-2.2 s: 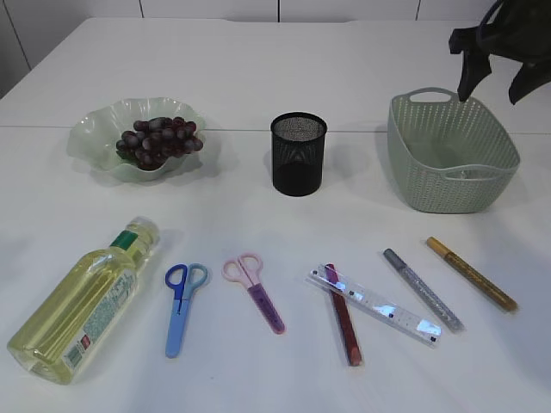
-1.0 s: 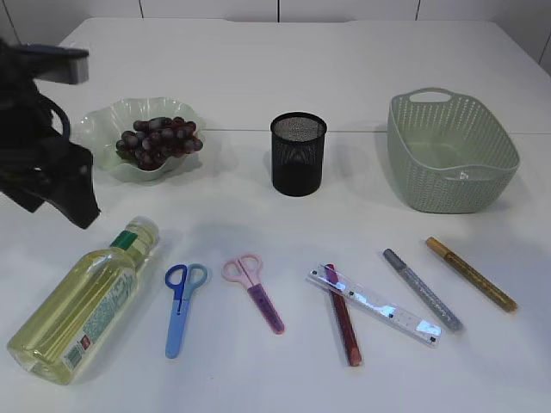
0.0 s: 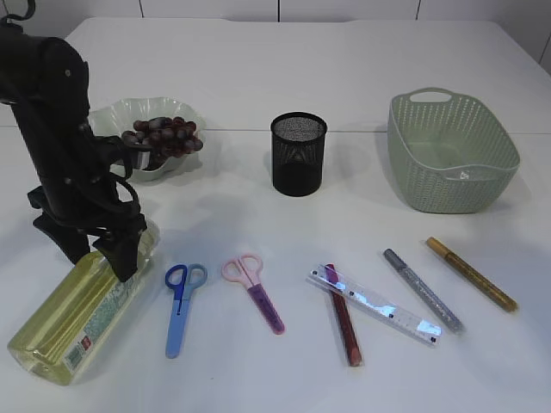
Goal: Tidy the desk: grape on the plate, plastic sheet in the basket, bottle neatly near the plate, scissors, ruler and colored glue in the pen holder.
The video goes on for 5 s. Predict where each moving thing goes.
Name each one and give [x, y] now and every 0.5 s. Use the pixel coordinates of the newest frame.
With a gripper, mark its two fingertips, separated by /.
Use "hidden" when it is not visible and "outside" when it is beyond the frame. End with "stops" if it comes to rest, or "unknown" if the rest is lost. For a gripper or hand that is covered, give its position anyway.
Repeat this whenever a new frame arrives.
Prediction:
bottle of yellow drink: [83, 304] [82, 303] [81, 302] [69, 296] [45, 282] [38, 244] [44, 186] [51, 129] [79, 132] [97, 146] [101, 156]
robot's left gripper: [84, 261]/[126, 274] [90, 274]/[129, 288] [92, 281]/[123, 292] [90, 281]/[120, 291] [47, 282]/[81, 287] [13, 198]/[53, 201] [3, 129]/[44, 132] [33, 105]/[71, 109] [68, 113]/[103, 117] [88, 130]/[121, 134] [93, 141]/[125, 145]

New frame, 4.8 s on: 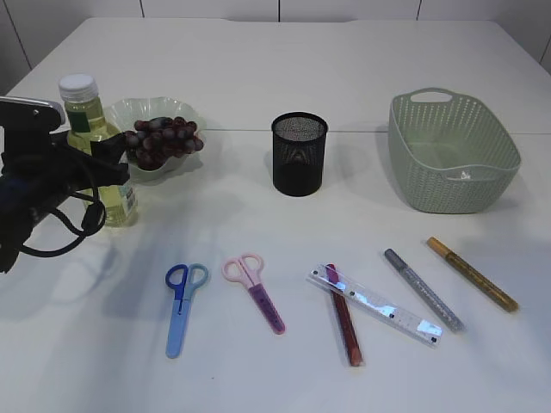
robot's left gripper: [91, 135]/[123, 139] [94, 141]/[125, 145] [94, 141]/[127, 145] [91, 140]/[128, 145] [89, 144]/[129, 149] [89, 143]/[130, 149] [77, 110]/[120, 116] [56, 82]/[103, 88] [17, 76]/[69, 79] outside outside
robot's right gripper: outside outside outside outside outside outside outside outside outside outside [546, 111]/outside

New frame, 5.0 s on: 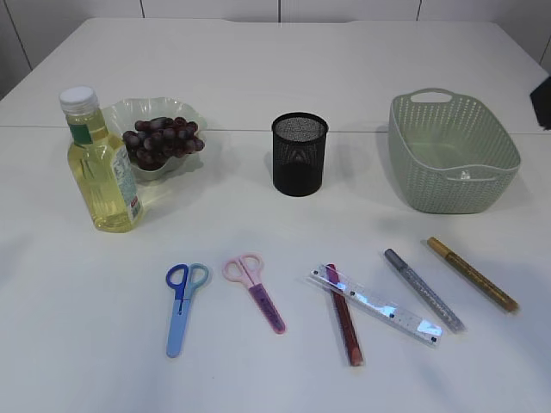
robot's left gripper: outside outside outside outside [46, 215]/[104, 218] [132, 274]/[179, 273] [154, 276]/[198, 275] [159, 298]/[200, 295] [158, 298]/[198, 296] [159, 306]/[198, 304] [163, 309]/[199, 307]
robot's right gripper: [546, 111]/outside [529, 122]/outside [522, 150]/outside [516, 175]/outside [522, 188]/outside [521, 196]/outside stops

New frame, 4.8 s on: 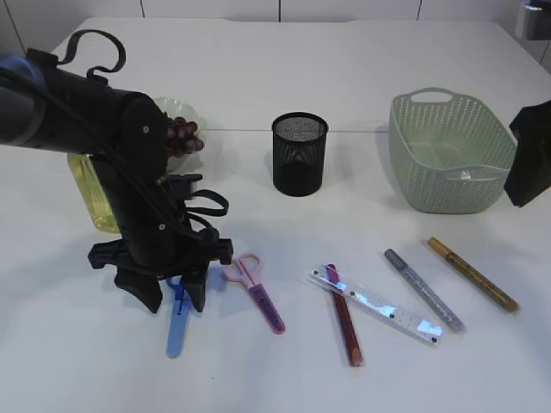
robot's left gripper: [162, 306]/[198, 304] [173, 291]/[208, 290] [166, 296]/[202, 295] [168, 302]/[202, 301] [168, 308]/[202, 307] [170, 310]/[202, 309] [175, 308]/[199, 308] [180, 308]/[194, 308] stops

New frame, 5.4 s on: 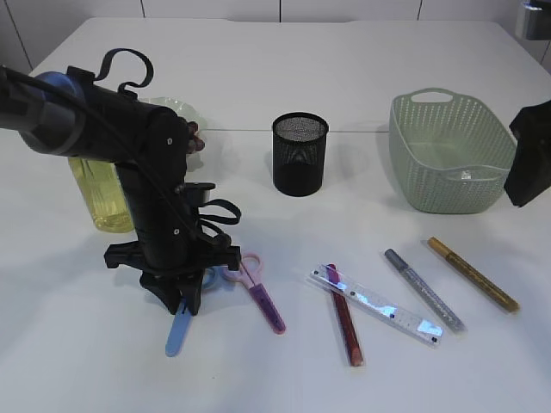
blue scissors: [188, 305] [184, 306] [180, 308] [176, 310] [174, 310] [174, 298] [179, 281] [191, 253] [209, 210] [231, 149] [257, 94]
robot's left gripper: [178, 306]/[191, 307] [178, 306]/[192, 307] [170, 309]/[184, 310] [166, 312]/[180, 313] [166, 318]/[179, 320] [170, 288]/[183, 291] [171, 282]/[184, 283] [185, 253]/[198, 255] [201, 217]/[214, 218] [226, 154]/[238, 154] [255, 98]/[267, 98]

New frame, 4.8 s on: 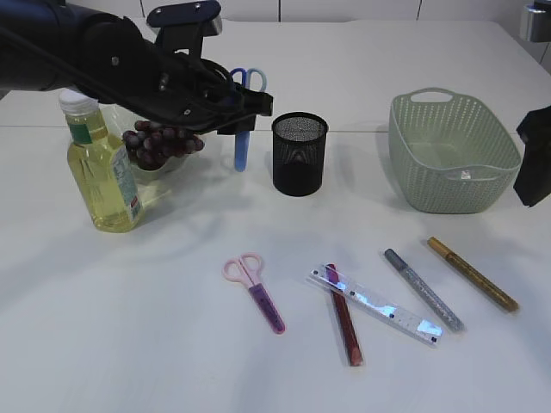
blue scissors: [244, 114] [270, 71] [290, 59] [300, 70] [300, 76] [297, 111] [298, 146] [305, 147] stops
robot's left gripper: [240, 120]/[252, 119] [268, 78]/[279, 77] [290, 59]/[301, 59] [297, 80]/[308, 80] [299, 85]/[310, 85] [298, 85]/[311, 85] [293, 84]/[307, 84] [275, 98]/[290, 98] [220, 80]/[238, 81] [103, 22]/[129, 23] outside
robot's right gripper: [527, 195]/outside [528, 195]/outside [535, 195]/outside [536, 195]/outside [536, 195]/outside [537, 195]/outside [537, 195]/outside [537, 195]/outside [517, 198]/outside [430, 174]/[488, 163] [308, 201]/[360, 191]

